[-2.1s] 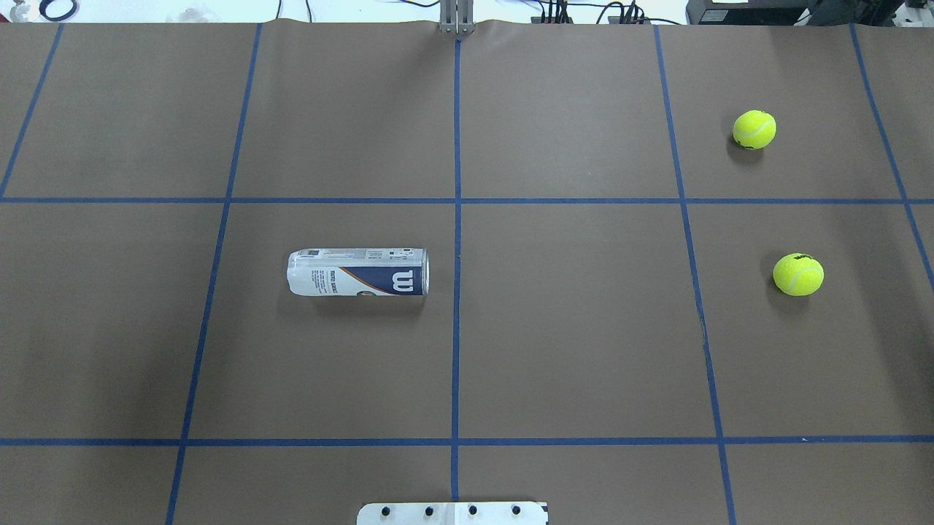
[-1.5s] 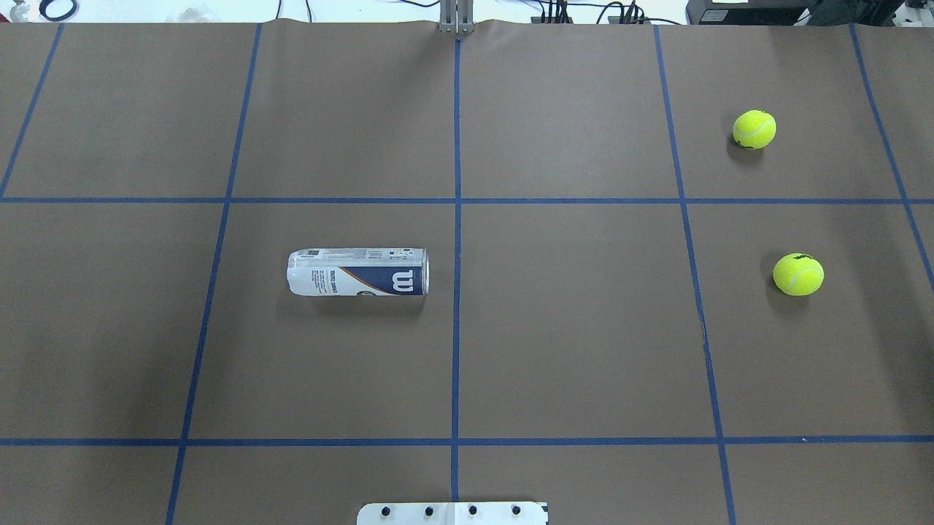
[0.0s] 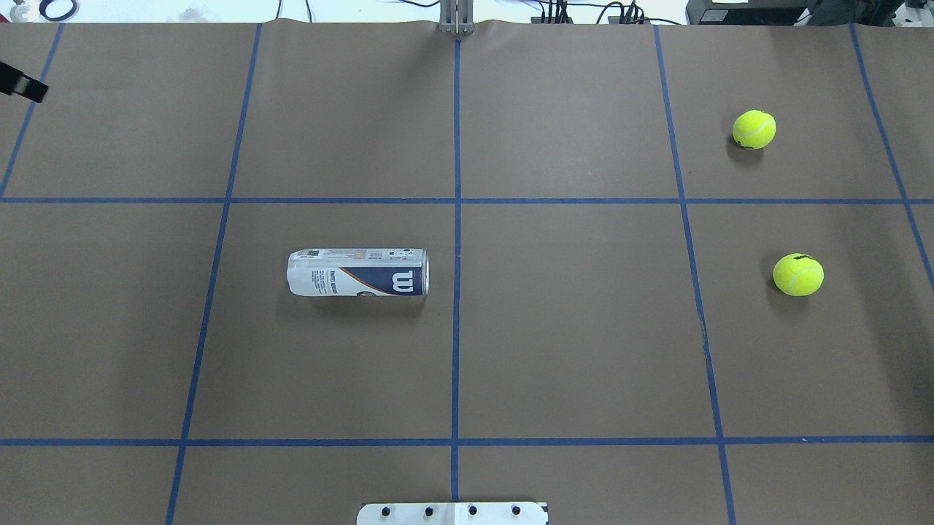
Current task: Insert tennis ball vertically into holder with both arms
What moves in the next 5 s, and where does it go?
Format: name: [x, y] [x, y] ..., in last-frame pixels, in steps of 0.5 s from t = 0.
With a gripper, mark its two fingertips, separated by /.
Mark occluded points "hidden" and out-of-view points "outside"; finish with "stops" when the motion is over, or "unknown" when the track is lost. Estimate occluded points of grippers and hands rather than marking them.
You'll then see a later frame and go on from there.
robot's left gripper: outside/[51, 94] [223, 82]/[258, 134] [326, 182]/[340, 240] [424, 202]/[432, 260] [427, 206]/[430, 262] [427, 218]/[428, 272] [423, 228]/[423, 282] [424, 243]/[424, 297] stops

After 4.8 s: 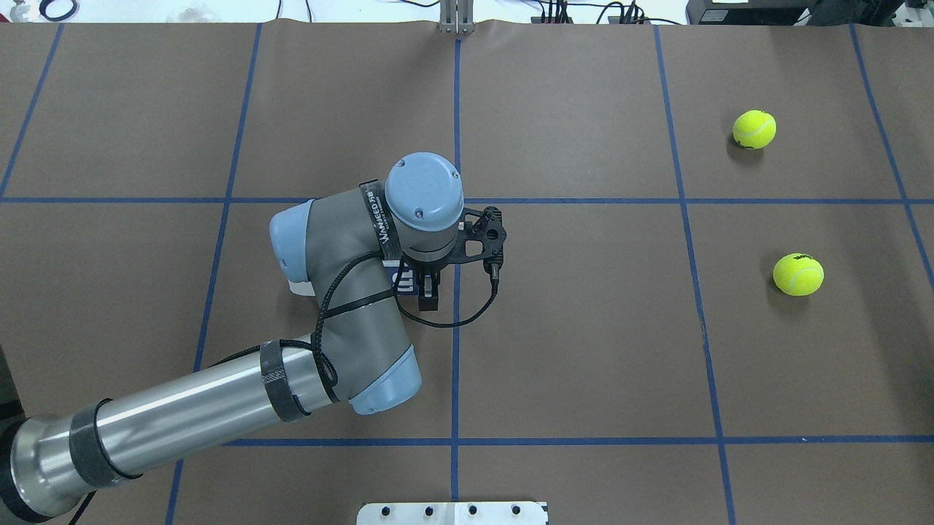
tennis ball can: [360, 273] [359, 271] [362, 258] [364, 242] [375, 223] [398, 198] [421, 174] [427, 171] [422, 184] [419, 193] [416, 202]
robot's left gripper: [428, 244]/[428, 296] [426, 244]/[426, 295] [426, 246]/[425, 295] [427, 241]/[427, 284] [449, 176]/[457, 224] [481, 118]/[509, 165] [439, 94]/[472, 135] [409, 120]/[439, 157] [404, 131]/[433, 168] [406, 142]/[435, 178] [401, 151]/[429, 187]

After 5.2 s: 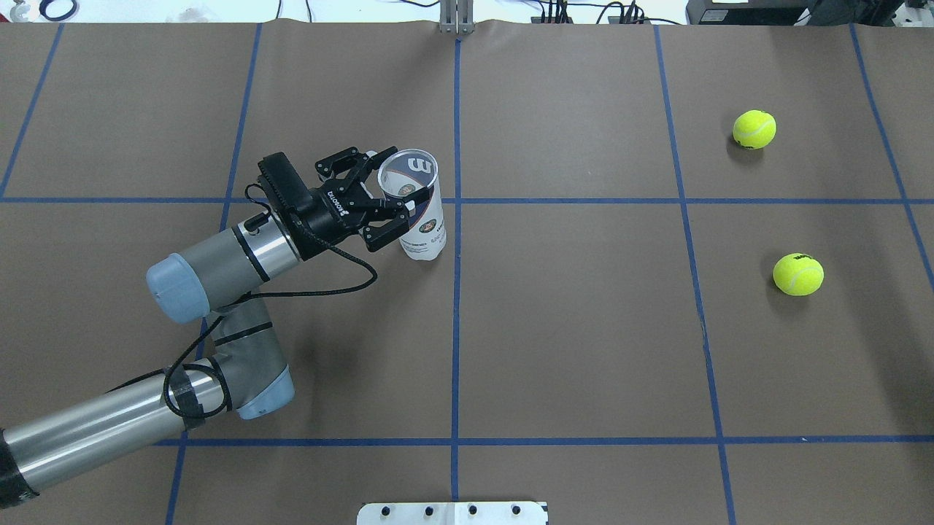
robot's left gripper: [401, 154]/[429, 190] [396, 152]/[430, 196] [398, 149]/[432, 194] [405, 127]/[442, 175] [344, 83]/[388, 131] [269, 131]/[304, 172] [261, 178]/[292, 208] [263, 183]/[294, 212] [266, 183]/[297, 212] stops
robot's right gripper: outside outside outside outside outside outside outside [900, 232]/outside [816, 243]/[868, 243] [784, 252]/[834, 249] [779, 265]/[829, 261]

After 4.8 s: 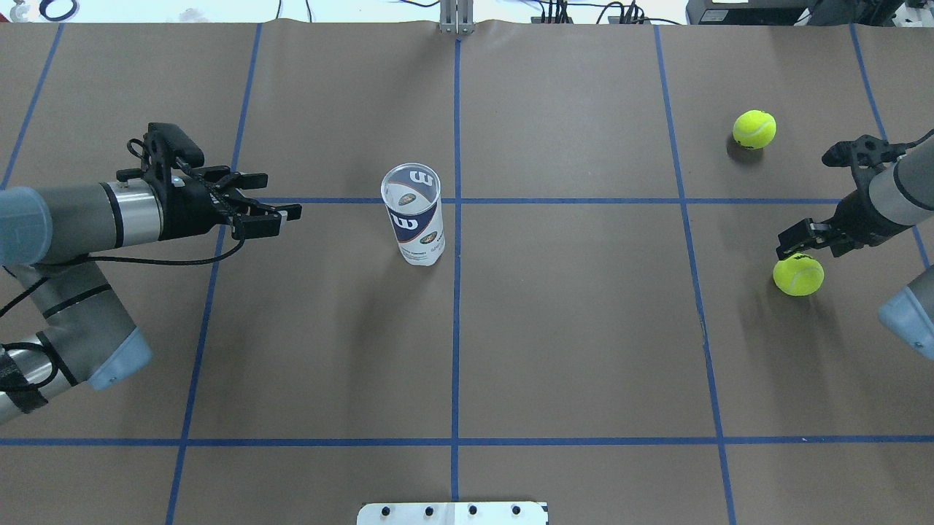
yellow tennis ball: [798, 274] [794, 273] [790, 272] [782, 261] [760, 209] [738, 156] [717, 123] [696, 117] [678, 113] [673, 115] [666, 118]
robot's left gripper: [270, 181]/[301, 210] [271, 180]/[302, 210] [273, 180]/[304, 209] [275, 179]/[305, 208] [295, 176]/[326, 204] [336, 221]/[366, 256] [364, 250]/[395, 288] [395, 245]/[427, 283] [392, 234]/[425, 272] [389, 224]/[422, 261] [397, 219]/[432, 256]
robot's right gripper: [781, 257]/[831, 254] [775, 270]/[825, 267] [770, 275]/[820, 271] [763, 264]/[797, 260] [752, 202]/[785, 201] [723, 143]/[758, 145] [690, 108]/[728, 115] [663, 103]/[703, 113] [656, 104]/[696, 113] [652, 107]/[692, 115] [645, 111]/[685, 119]

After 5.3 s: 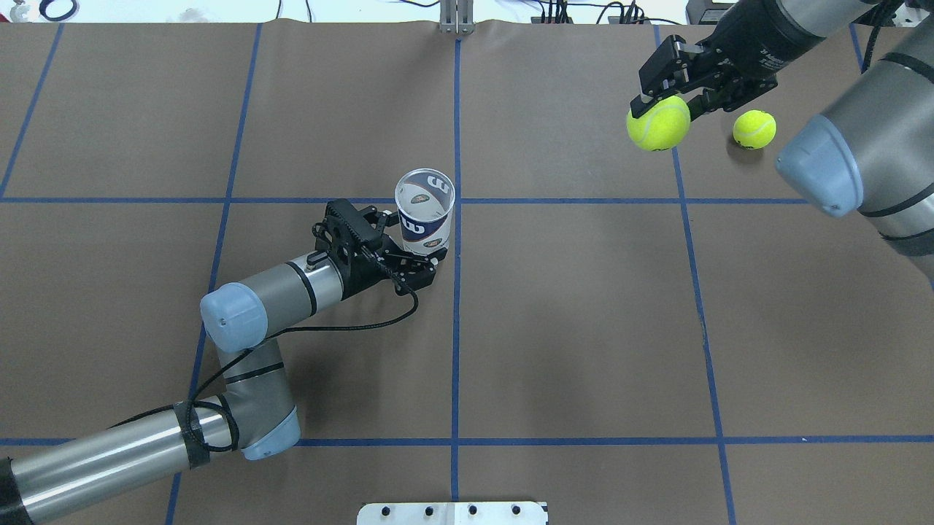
yellow tennis ball: [658, 122] [616, 128] [570, 135] [537, 140] [514, 147] [481, 159] [453, 154] [428, 141] [412, 138] [409, 151] [409, 163]
robot's right gripper: [636, 115]/[676, 122] [593, 118]/[635, 128] [543, 126]/[587, 137] [513, 131]/[559, 142] [491, 133]/[539, 145] [455, 147]/[504, 158] [427, 145]/[476, 156] [393, 125]/[442, 136] [390, 128]/[437, 139] [384, 139]/[431, 149] [382, 138]/[434, 149]

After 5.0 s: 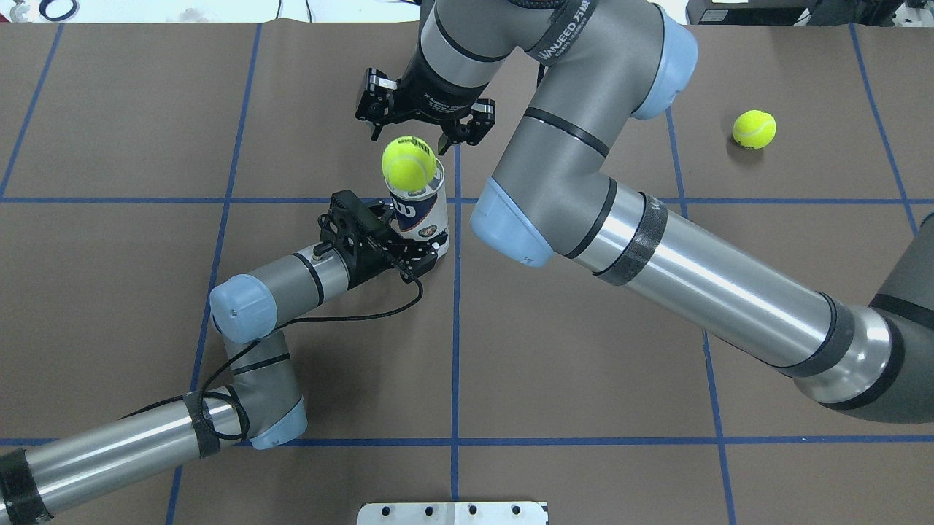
yellow tennis ball: [409, 163] [413, 174] [413, 175] [413, 175] [415, 187] [419, 210] stops
robot's right gripper: [380, 137]/[435, 149] [374, 133]/[442, 149] [372, 129]/[439, 145] [397, 140]/[414, 144] [406, 160]/[406, 160] [405, 171]/[405, 171] [401, 165]/[402, 165] [376, 152]/[432, 163] [439, 116]/[502, 130] [605, 78]/[664, 76] [723, 86]/[775, 72]

